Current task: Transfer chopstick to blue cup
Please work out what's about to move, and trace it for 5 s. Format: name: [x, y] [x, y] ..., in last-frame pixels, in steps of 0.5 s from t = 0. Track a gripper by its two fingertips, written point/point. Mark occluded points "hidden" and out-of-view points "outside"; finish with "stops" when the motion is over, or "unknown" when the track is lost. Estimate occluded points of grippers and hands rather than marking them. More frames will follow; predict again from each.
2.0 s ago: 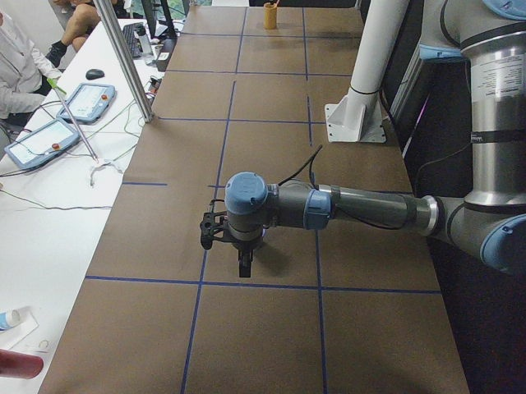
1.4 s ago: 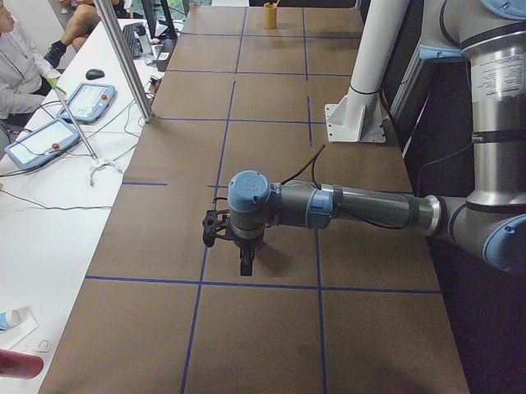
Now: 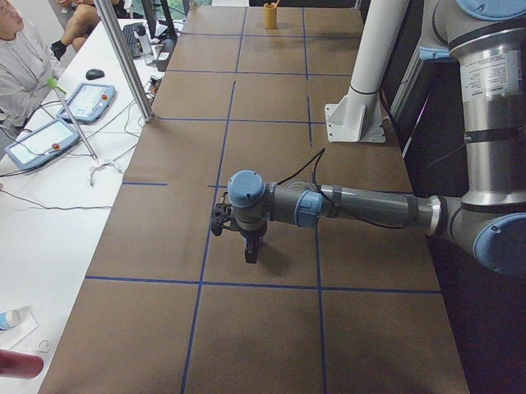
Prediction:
blue cup: [256, 236] [256, 236] [256, 236] [256, 214] [257, 166] [257, 118] [260, 114] [262, 114] stops
robot's left gripper: [254, 258]/[258, 231] [252, 255]/[254, 230] [249, 257]/[252, 234] [250, 245]/[252, 233] [241, 175]/[241, 174] [260, 120]/[260, 120] [265, 112]/[264, 111] [268, 115]/[268, 114] [269, 112]/[267, 106] [264, 100]/[260, 83] [262, 105]/[257, 87]

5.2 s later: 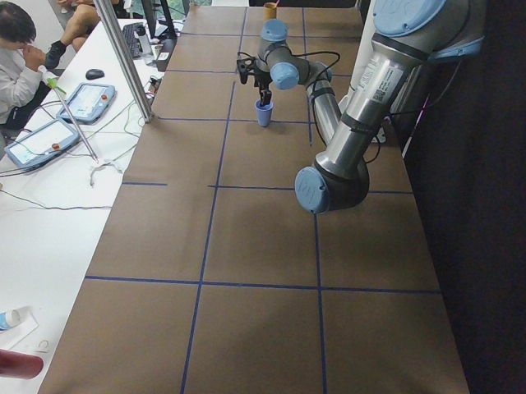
pink chopstick: [275, 7] [275, 7] [275, 7] [275, 7] [275, 7] [275, 7] [275, 7] [270, 6] [264, 5] [258, 5] [252, 5]
robot's right gripper: outside [285, 1]/outside [284, 2]/outside [284, 3]/outside [282, 2]/outside [282, 2]/outside [281, 0]/outside outside outside outside outside

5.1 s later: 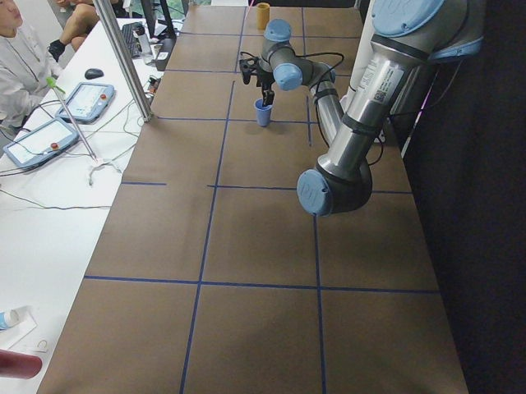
pink chopstick: [251, 5] hidden hidden hidden hidden hidden [263, 97] stops
robot's left gripper: [265, 106]/[260, 88] [265, 108]/[259, 90] [263, 110]/[258, 92] [263, 110]/[258, 92] [264, 111]/[258, 93] [263, 112]/[258, 94] [264, 132]/[261, 113] [266, 160]/[266, 142] [257, 194]/[263, 173] [239, 247]/[249, 222] [239, 271]/[249, 245]
robot's right gripper: outside [260, 12]/[261, 12] [269, 41]/[270, 41] [266, 56]/[267, 56] [265, 70]/[266, 69] [266, 77]/[268, 76] [252, 48]/[264, 46] [240, 16]/[253, 17] [251, 1]/outside outside outside

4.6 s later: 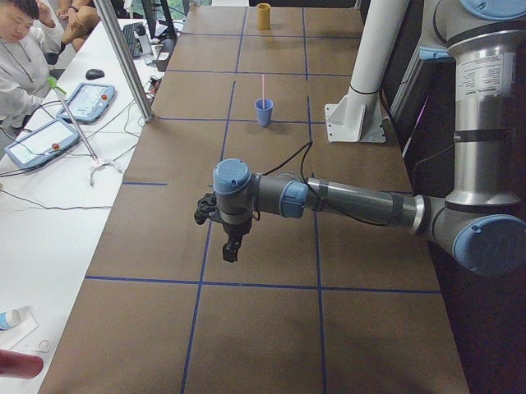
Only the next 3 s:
robot's left gripper: [235, 258]/[246, 233] [243, 273]/[252, 245] [244, 274]/[252, 246] [241, 280]/[249, 252] [248, 283]/[255, 254] stops

